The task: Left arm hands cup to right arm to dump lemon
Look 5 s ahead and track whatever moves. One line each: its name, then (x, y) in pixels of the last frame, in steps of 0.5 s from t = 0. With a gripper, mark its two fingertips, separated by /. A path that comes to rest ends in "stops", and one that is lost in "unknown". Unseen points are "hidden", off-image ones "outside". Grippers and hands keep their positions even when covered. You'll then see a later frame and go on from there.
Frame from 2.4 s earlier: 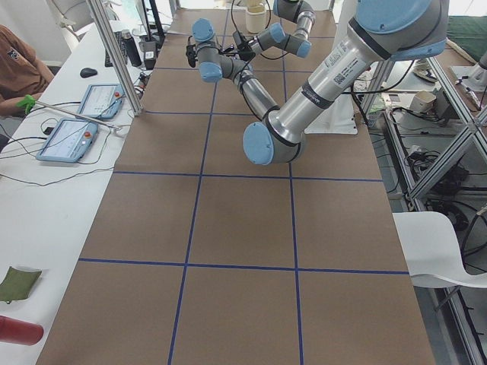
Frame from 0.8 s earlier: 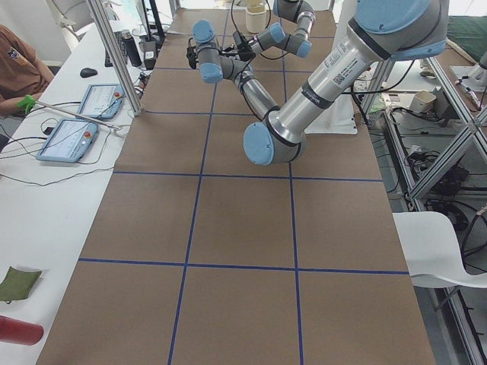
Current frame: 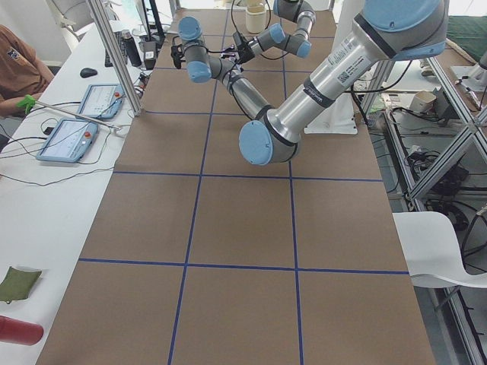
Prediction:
white mug with handle: hidden hidden hidden (164, 157) (182, 177) (200, 200) (216, 204) (226, 206) (233, 207) stops
robot's left gripper: (204, 73)/(204, 72) (180, 88)/(180, 87) (162, 111)/(162, 110) (160, 154)/(161, 153) (181, 189)/(181, 188) (198, 205)/(198, 204) (214, 210)/(214, 209) (229, 210)/(229, 208) (228, 212)/(231, 197) (204, 213)/(212, 194) (167, 228)/(179, 207)
robot's right gripper: (222, 75)/(218, 61) (221, 75)/(217, 60) (215, 69)/(211, 54) (208, 64)/(205, 49) (202, 50)/(196, 38) (206, 29)/(202, 22) (212, 19)/(209, 12) (218, 16)/(217, 9) (221, 14)/(221, 6) (222, 11)/(221, 3) (227, 9)/(225, 2)

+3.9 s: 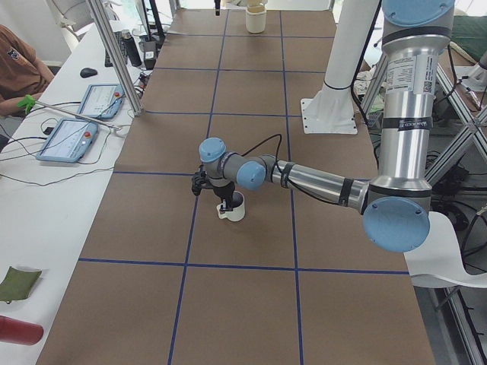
robot's left gripper: (229, 213)/(231, 200) (211, 213)/(218, 194) (172, 223)/(183, 203) (164, 236)/(175, 213) (163, 250)/(174, 226) (168, 255)/(177, 230) (173, 261)/(182, 236) (178, 265)/(187, 239) (178, 263)/(187, 238) (193, 264)/(203, 239) (200, 260)/(208, 235)
robot's right gripper: (221, 15)/(221, 7) (222, 12)/(220, 4) (227, 9)/(224, 2) (231, 10)/(228, 3) (238, 11)/(236, 5) (243, 9)/(241, 3) (244, 5)/outside stops

